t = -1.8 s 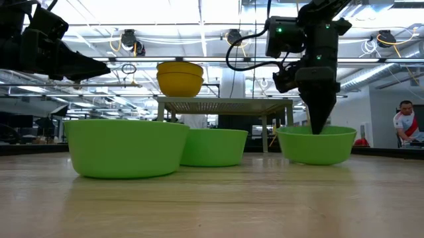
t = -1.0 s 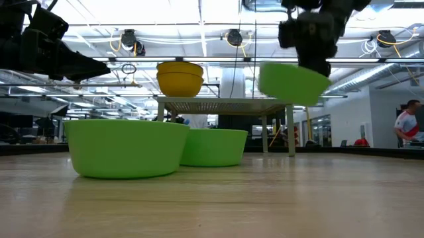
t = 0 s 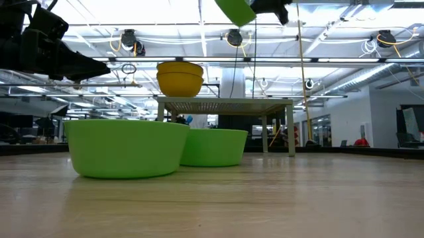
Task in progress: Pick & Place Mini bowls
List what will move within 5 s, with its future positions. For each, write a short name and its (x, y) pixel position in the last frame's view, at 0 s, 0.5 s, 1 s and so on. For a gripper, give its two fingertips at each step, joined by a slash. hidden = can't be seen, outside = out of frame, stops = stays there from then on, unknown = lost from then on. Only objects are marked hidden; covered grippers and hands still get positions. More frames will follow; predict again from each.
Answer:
green plastic bowl: (236, 3) (241, 28) (246, 53) (255, 72) (263, 86) (262, 88) (260, 88) stops
robot's right gripper: (247, 12)/(247, 12) (243, 18)/(243, 18) (254, 56)/(254, 56) (266, 70)/(266, 70) (275, 86)/(275, 86) (273, 88)/(273, 88) (271, 87)/(271, 87) (270, 88)/(270, 88) (270, 95)/(270, 95) (268, 94)/(272, 96) (260, 72)/(265, 76)

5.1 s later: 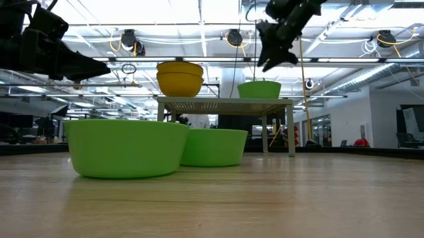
green plastic bowl: (210, 147) (210, 147) (210, 147) (210, 147) (210, 147) (210, 147) (211, 147) (225, 147) (241, 147) (237, 147) (236, 147)
robot's right gripper: (258, 65)/(263, 70) (240, 23)/(242, 29) (228, 7)/(226, 16) (219, 32)/(215, 39) (223, 98)/(217, 97) (237, 126)/(226, 124) (245, 138)/(235, 135) (272, 143)/(262, 141) (274, 143)/(265, 141) (257, 141)/(250, 139) (257, 149)/(249, 147)

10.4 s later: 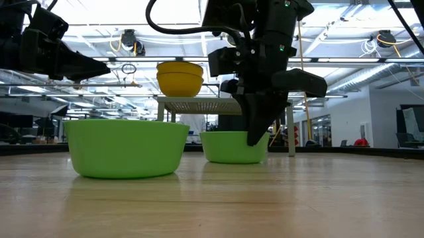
green plastic bowl: (235, 147) (231, 129) (229, 92) (231, 59) (237, 56) (243, 52) (250, 59) (258, 65) (261, 58) (262, 65) (264, 75)
robot's right gripper: (249, 144)/(249, 144) (245, 125)/(245, 125) (238, 85)/(238, 85) (238, 53)/(238, 53) (242, 47)/(242, 47) (247, 49)/(247, 49) (253, 59)/(253, 59) (259, 68)/(259, 68) (257, 46)/(257, 46) (260, 58)/(260, 58) (262, 72)/(262, 72)

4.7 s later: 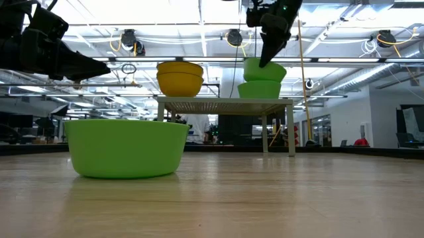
green plastic bowl: (264, 71) (263, 77) (262, 78) (262, 78) (262, 78) (262, 82) (263, 87) stops
robot's left gripper: (112, 70)/(106, 66) (112, 70)/(106, 66) (112, 70)/(106, 66) (112, 70)/(106, 67) (112, 70)/(106, 66) (112, 70)/(106, 66) (112, 70)/(106, 66) (112, 70)/(106, 66) (112, 70)/(106, 66) (112, 70)/(106, 67) (112, 59)/(106, 52)
robot's right gripper: (261, 65)/(261, 65) (260, 71)/(260, 71) (258, 70)/(258, 70) (251, 66)/(252, 68) (237, 56)/(239, 59) (239, 60)/(241, 63) (237, 63)/(238, 65) (233, 22)/(234, 27) outside outside outside

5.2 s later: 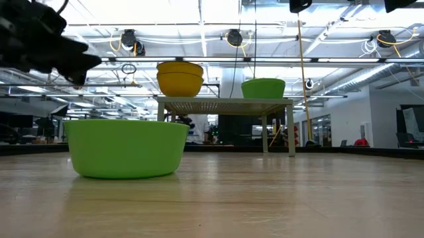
green plastic bowl: (127, 148) (127, 148) (125, 147) (114, 142) (95, 136) (146, 81) (193, 21) (204, 2) (202, 2) (206, 7) (211, 3)
robot's left gripper: (104, 58)/(91, 47) (96, 101)/(85, 89) (106, 91)/(84, 75) (115, 148)/(102, 144) (103, 155)/(99, 155) (164, 72)/(164, 72) outside outside outside outside outside
robot's right gripper: outside outside outside outside outside outside (244, 24)/(247, 25) (213, 26)/(224, 20) outside (217, 3)/(232, 1) (228, 3)/(230, 2)

